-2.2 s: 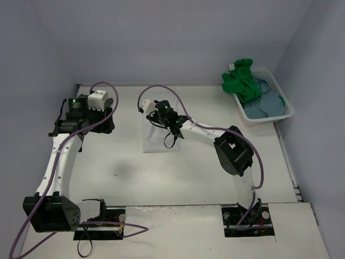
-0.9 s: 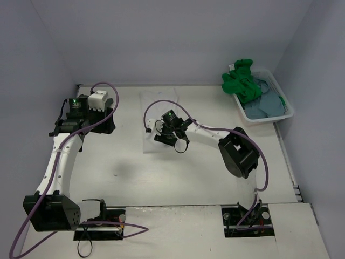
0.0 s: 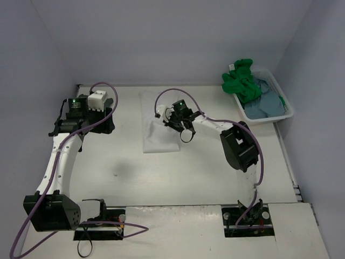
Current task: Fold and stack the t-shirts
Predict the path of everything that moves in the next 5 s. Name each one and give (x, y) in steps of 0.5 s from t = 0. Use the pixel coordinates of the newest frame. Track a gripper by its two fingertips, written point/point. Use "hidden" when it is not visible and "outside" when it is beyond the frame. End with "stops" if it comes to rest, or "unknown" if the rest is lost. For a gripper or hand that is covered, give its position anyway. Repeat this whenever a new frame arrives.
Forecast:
white t-shirt: (160, 120) (163, 117) (163, 117) (163, 117) (163, 117) (163, 117) (163, 117) (163, 117) (163, 117) (165, 114) (165, 114)
left gripper: (106, 133)/(112, 133) (106, 133)/(112, 133) (105, 134)/(111, 134) (111, 133)/(117, 133) (131, 128)/(137, 127) (147, 119)/(154, 118) (153, 120)/(159, 119) (153, 121)/(159, 120) (154, 125)/(158, 124) (155, 123)/(158, 122) (151, 118)/(155, 117)
right gripper: (164, 125)/(163, 121) (167, 116)/(169, 113) (171, 112)/(171, 109) (172, 114)/(172, 111) (171, 116)/(174, 113) (177, 113)/(178, 109) (178, 117)/(177, 108) (177, 121)/(175, 109) (178, 126)/(176, 112) (180, 124)/(177, 111) (183, 117)/(179, 106)

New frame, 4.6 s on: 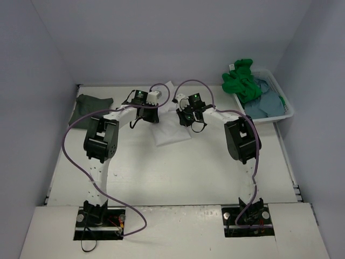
white t-shirt: (165, 114) (165, 114) (165, 114) (165, 114) (164, 114) (163, 113) (165, 116) (170, 131) (171, 127) (173, 126) (177, 127)
left gripper: (155, 123)/(158, 122) (150, 117)/(155, 116) (105, 106)/(112, 101) (93, 114)/(100, 108) (93, 118)/(101, 113) (94, 119)/(102, 113) (96, 119)/(104, 114) (109, 124)/(117, 121) (135, 123)/(142, 122) (155, 117)/(160, 116) (166, 122)/(171, 121)
right gripper: (180, 124)/(177, 111) (184, 115)/(179, 105) (166, 143)/(166, 136) (161, 150)/(163, 145) (159, 147)/(160, 143) (158, 145)/(159, 141) (162, 146)/(163, 144) (166, 154)/(167, 152) (170, 142)/(170, 139) (171, 140)/(171, 137) (172, 139)/(172, 136)

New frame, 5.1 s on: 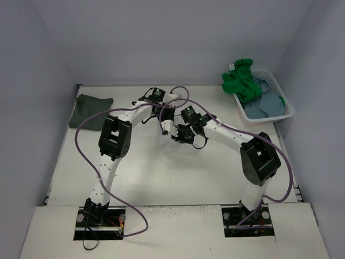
white t-shirt: (177, 128) (180, 132) (181, 136) (180, 138) (178, 138) (179, 139) (180, 140) (183, 141) (185, 141) (184, 140) (181, 138)
left gripper: (168, 122)/(172, 122) (166, 129)/(170, 128) (165, 134)/(168, 132) (161, 129)/(164, 128) (157, 117)/(161, 116) (159, 123)/(162, 121) (162, 128)/(164, 126) (165, 130)/(167, 128) (165, 131)/(167, 129) (164, 130)/(166, 128) (155, 120)/(159, 119)
right gripper: (172, 139)/(172, 136) (174, 132)/(174, 129) (174, 128)/(174, 125) (171, 127)/(171, 124) (169, 125)/(169, 122) (169, 126)/(170, 124) (170, 126)/(170, 123) (170, 124)/(171, 122) (172, 124)/(172, 121) (171, 123)/(171, 121) (168, 124)/(170, 121)

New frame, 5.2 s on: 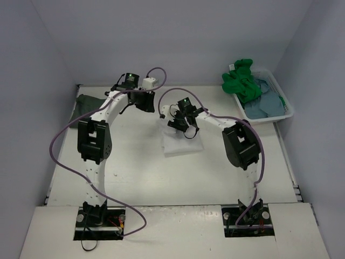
white t-shirt: (181, 137) (182, 135) (182, 135) (182, 135) (182, 135) (182, 135) (181, 135) (178, 133) (175, 131) stops
left gripper: (149, 112)/(154, 112) (150, 116)/(155, 116) (162, 130)/(168, 129) (167, 130)/(175, 127) (170, 133)/(178, 130) (171, 135)/(179, 132) (169, 134)/(176, 131) (162, 130)/(164, 129) (160, 122)/(164, 119) (158, 114)/(164, 110) (150, 117)/(157, 115)
right gripper: (168, 125)/(170, 121) (173, 110)/(176, 107) (192, 120)/(190, 111) (198, 127)/(199, 112) (197, 122)/(198, 116) (193, 124)/(195, 122) (191, 127)/(192, 124) (193, 130)/(194, 128) (193, 128)/(195, 126) (191, 125)/(193, 122) (176, 125)/(178, 124)

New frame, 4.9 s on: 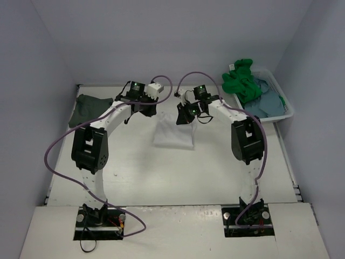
left gripper: (150, 117)/(156, 114) (151, 120)/(158, 119) (156, 121)/(163, 120) (156, 121)/(162, 120) (153, 123)/(158, 122) (149, 124)/(155, 124) (145, 126)/(151, 126) (148, 131)/(153, 132) (152, 136)/(156, 137) (153, 136)/(159, 136) (155, 134)/(161, 133)
right gripper: (176, 124)/(178, 122) (173, 132)/(175, 130) (173, 133)/(175, 132) (174, 134)/(176, 133) (177, 131)/(179, 130) (181, 128)/(183, 127) (184, 125)/(187, 124) (185, 124)/(188, 124) (187, 122)/(190, 122) (186, 115)/(191, 117) (180, 122)/(185, 123)

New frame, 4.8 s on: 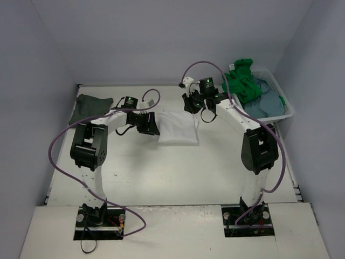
white t-shirt: (178, 128) (178, 128) (178, 128) (180, 129) (182, 132) (182, 133) (164, 126) (147, 119) (135, 118) (124, 120) (113, 114)
left gripper: (154, 135)/(160, 134) (156, 134)/(162, 132) (158, 131)/(164, 129) (161, 128)/(167, 125) (164, 125)/(170, 123) (167, 126)/(171, 125) (153, 119)/(156, 118) (140, 110)/(143, 109) (128, 109)/(131, 108) (115, 110)/(118, 109) (105, 106)/(108, 105)
right gripper: (185, 110)/(192, 113) (173, 137)/(177, 136) (173, 137)/(177, 136) (173, 138)/(176, 137) (173, 138)/(177, 137) (175, 136)/(178, 136) (185, 124)/(193, 125) (191, 118)/(199, 121) stops

